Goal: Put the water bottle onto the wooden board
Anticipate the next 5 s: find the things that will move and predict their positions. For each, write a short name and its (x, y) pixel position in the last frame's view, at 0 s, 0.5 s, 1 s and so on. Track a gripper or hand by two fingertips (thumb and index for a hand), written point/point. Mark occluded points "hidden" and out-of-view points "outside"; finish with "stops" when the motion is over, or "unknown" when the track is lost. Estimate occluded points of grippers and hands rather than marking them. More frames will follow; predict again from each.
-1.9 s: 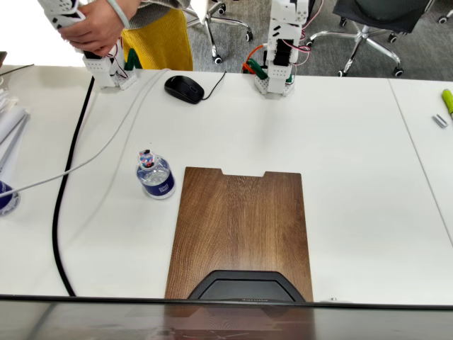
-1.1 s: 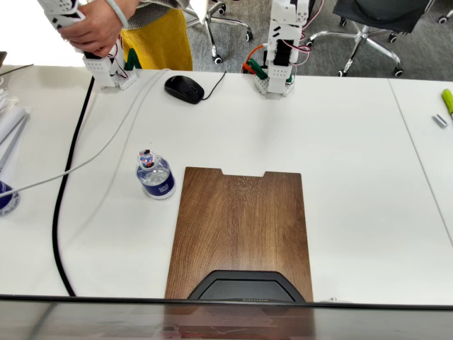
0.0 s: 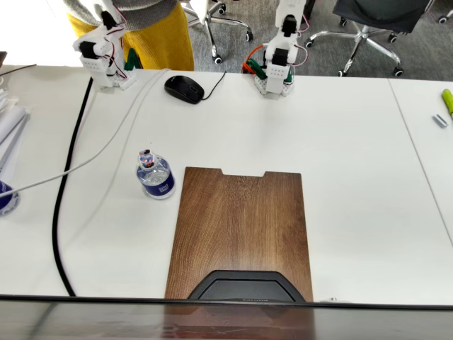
gripper: outside outside outside outside (274, 1)/(298, 9) outside/(329, 23) outside (219, 54)/(273, 73) (190, 88)/(233, 117) (171, 104)/(211, 137) (158, 117)/(197, 153)

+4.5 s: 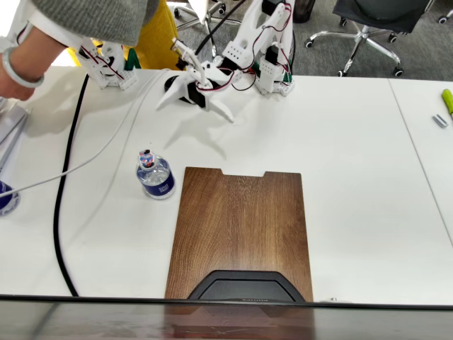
gripper: (171, 104)/(211, 137) (158, 117)/(197, 153) (148, 123)/(189, 160) (138, 131)/(176, 170) (137, 135)/(174, 170) (144, 149)/(184, 178) (140, 148)/(179, 174) (137, 145)/(177, 179) (139, 149)/(179, 182) (138, 154)/(179, 189) (146, 162)/(190, 195)

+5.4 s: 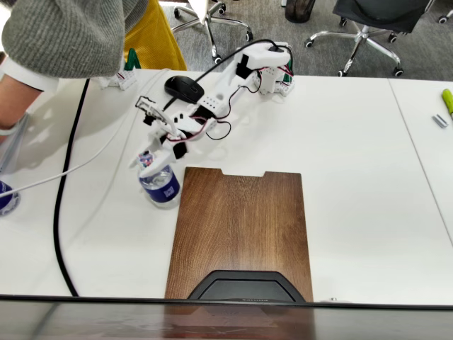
water bottle with blue label: (159, 181) (152, 163) (153, 152) (185, 171) (217, 190) (239, 201) (245, 201) stops
human hand on the right: outside outside outside outside outside (0, 89)/(6, 122) (1, 100)/(18, 129) (2, 108)/(25, 133) (3, 111)/(24, 135) (2, 109)/(21, 133) (1, 92)/(16, 119)
gripper: (130, 168)/(138, 174) (129, 169)/(137, 174) (113, 123)/(122, 127) (194, 159)/(208, 162) (202, 180)/(216, 184) (227, 193)/(240, 196) (231, 192)/(244, 194) (236, 191)/(249, 193) (235, 192)/(248, 195) (231, 193)/(265, 201) (235, 178)/(296, 196)

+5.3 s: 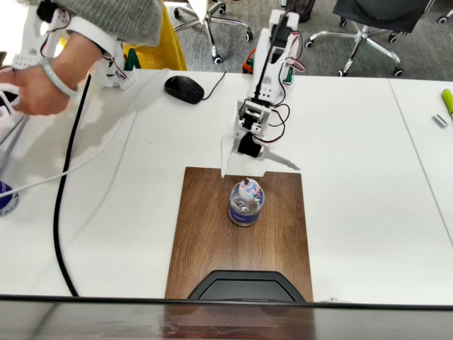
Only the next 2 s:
human hand on the right: (0, 76)/(13, 106) (3, 2)/(14, 28) (46, 4)/(57, 14) (65, 9)/(58, 27) (65, 11)/(58, 33)
gripper: (231, 164)/(293, 187) (246, 93)/(320, 109) (273, 6)/(350, 12) (276, 10)/(344, 18) (273, 19)/(340, 28)

